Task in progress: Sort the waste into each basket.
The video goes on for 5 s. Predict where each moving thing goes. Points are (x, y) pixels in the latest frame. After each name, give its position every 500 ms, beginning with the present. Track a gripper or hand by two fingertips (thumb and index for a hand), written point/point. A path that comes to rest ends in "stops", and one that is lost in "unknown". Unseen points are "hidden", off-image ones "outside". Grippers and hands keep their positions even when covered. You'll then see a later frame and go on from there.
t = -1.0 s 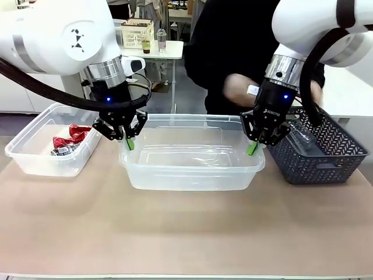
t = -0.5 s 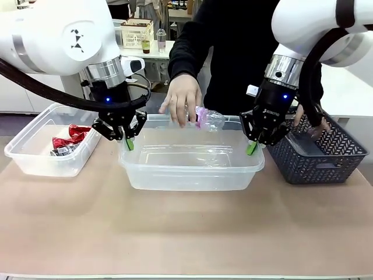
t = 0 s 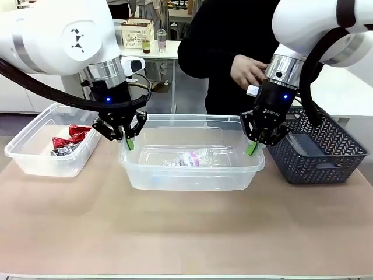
clear plastic bin: (192, 152) (192, 152) (192, 152) (192, 152) (192, 152) (192, 152) (192, 152) (192, 152) (190, 150) (183, 137) (178, 128)
small bottle with pink label: (189, 160) (189, 176) (189, 176) (189, 176) (189, 176) (183, 175) (174, 175) (174, 177) (173, 174) (168, 159) (164, 148)
clear plastic cup: hidden (198, 120) (194, 137) (200, 138) (211, 145) (219, 152) (220, 155) (220, 156) (218, 153) (210, 139) (203, 129)
large clear bottle: (297, 146) (296, 145) (294, 118) (209, 82) (189, 98) (185, 126) (181, 145) (180, 146) (179, 144) (172, 132) (168, 123)
hand on the left: (269, 66)/(267, 82) (205, 103)/(195, 106) (216, 96)/(212, 107) (197, 67)/(185, 74) (191, 79)/(180, 88) (189, 96)/(181, 107) (191, 101)/(190, 111) (185, 99)/(187, 112) (161, 90)/(158, 114) (150, 90)/(143, 115) (142, 91)/(131, 117)
hand on the right: outside (288, 129)/(302, 146) (300, 100)/(305, 109) outside outside outside outside (310, 87)/(307, 98) outside outside (225, 100)/(213, 124)
robot's left gripper: (131, 149)/(130, 149) (131, 149)/(130, 149) (131, 149)/(130, 149) (131, 149)/(130, 149) (131, 149)/(130, 149) (131, 149)/(130, 149) (131, 149)/(130, 149) (131, 149)/(130, 149) (131, 149)/(130, 149) (131, 142)/(129, 142) (125, 123)/(124, 123)
robot's right gripper: (251, 155)/(249, 155) (251, 155)/(249, 155) (251, 155)/(249, 155) (251, 155)/(249, 155) (251, 155)/(249, 155) (251, 155)/(249, 155) (251, 155)/(249, 155) (251, 155)/(249, 155) (251, 155)/(249, 155) (247, 150)/(245, 150) (229, 132)/(228, 131)

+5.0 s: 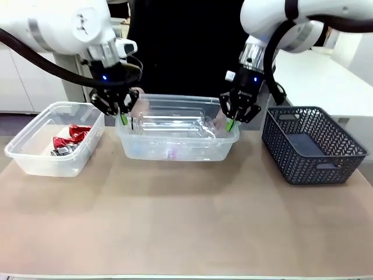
clear plastic bin: (178, 128) (180, 129) (179, 130) (181, 130) (182, 130) (182, 126) (181, 121) (168, 124) (137, 137) (126, 142) (125, 141)
small bottle with pink label: (164, 148) (166, 149) (165, 149) (167, 149) (169, 149) (168, 143) (167, 136) (154, 134) (124, 139) (117, 142) (117, 142)
clear plastic cup: (203, 129) (206, 129) (206, 129) (207, 129) (209, 129) (208, 126) (206, 123) (186, 128) (138, 145) (129, 153) (129, 152)
large clear bottle: (168, 123) (171, 124) (170, 124) (172, 125) (174, 125) (175, 122) (177, 119) (170, 121) (149, 132) (141, 138) (141, 138)
hand on the left: (142, 91)/(131, 117) (145, 94)/(135, 119) (145, 94)/(135, 119) (146, 96)/(138, 120) (147, 97)/(140, 121) (144, 97)/(138, 119) (140, 97)/(135, 116) (140, 99)/(135, 115) (146, 106)/(141, 116) (138, 106)/(133, 114) (138, 103)/(133, 108)
hand on the right: (225, 100)/(213, 124) (226, 101)/(214, 124) (225, 101)/(215, 124) (225, 101)/(216, 124) (224, 100)/(217, 124) (226, 99)/(218, 122) (227, 99)/(219, 121) (208, 106)/(205, 127) (160, 127)/(170, 147) (189, 129)/(194, 142) (238, 126)/(243, 132)
robot's left gripper: (125, 123)/(124, 123) (128, 126)/(127, 127) (128, 126)/(126, 126) (138, 123)/(116, 125) (138, 109)/(110, 113) (140, 100)/(112, 108) (139, 102)/(111, 108) (140, 94)/(112, 101) (104, 34)/(98, 66) (59, 19)/(73, 60) (68, 18)/(77, 57)
robot's right gripper: (229, 132)/(228, 131) (230, 132)/(229, 132) (230, 132)/(228, 132) (241, 128)/(221, 122) (253, 107)/(231, 95) (255, 115)/(232, 104) (255, 115)/(232, 104) (260, 113)/(238, 100) (347, 62)/(352, 12) (347, 63)/(360, 15) (353, 57)/(368, 6)

